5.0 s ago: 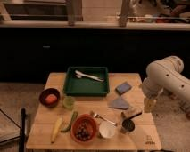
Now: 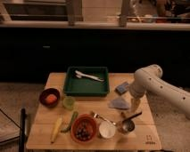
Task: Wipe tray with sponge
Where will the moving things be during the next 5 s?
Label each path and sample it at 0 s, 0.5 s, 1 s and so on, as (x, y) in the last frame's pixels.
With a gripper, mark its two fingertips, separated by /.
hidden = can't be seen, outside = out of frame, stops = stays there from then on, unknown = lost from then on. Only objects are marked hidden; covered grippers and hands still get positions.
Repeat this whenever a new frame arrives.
robot's right gripper: (132, 108)/(126, 90) (131, 106)/(126, 89) (129, 104)/(126, 87) (127, 103)/(125, 86) (125, 102)/(125, 86) (125, 101)/(125, 86) (126, 100)/(125, 84) (127, 97)/(123, 81) (126, 96)/(120, 81) (126, 96)/(120, 82) (127, 97)/(122, 83)

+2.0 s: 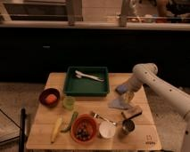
blue sponge: (124, 88) (124, 88) (124, 88) (124, 88) (124, 88) (124, 88) (124, 88) (123, 89) (121, 89) (118, 88) (116, 87)
robot's right gripper: (125, 102)/(125, 86) (125, 101)/(125, 86) (126, 100)/(125, 84) (127, 97)/(123, 81) (126, 96)/(120, 81) (126, 96)/(120, 82) (127, 97)/(122, 83) (125, 93)/(123, 87) (128, 90)/(127, 89) (130, 88)/(130, 87) (129, 84)/(129, 83)

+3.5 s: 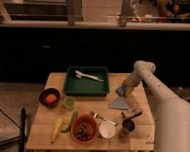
blue sponge: (123, 89) (121, 89) (118, 88) (116, 87) (114, 86) (111, 86) (109, 85) (106, 84) (104, 84) (102, 83) (100, 84)
robot's right gripper: (125, 93)/(123, 87) (128, 90)/(127, 89) (130, 88)/(130, 87) (129, 84)/(129, 83) (128, 81)/(128, 80) (120, 79)/(119, 78) (113, 78)/(113, 77) (109, 79)/(109, 78) (106, 81)/(106, 80) (103, 82)/(103, 81) (102, 83)/(102, 82)

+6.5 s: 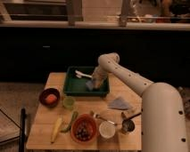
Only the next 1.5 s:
blue sponge: (92, 84) (93, 86) (92, 86) (88, 84)
robot's right gripper: (94, 83)/(94, 82) (94, 86)/(94, 85) (94, 85)/(94, 85) (90, 83)/(90, 83)

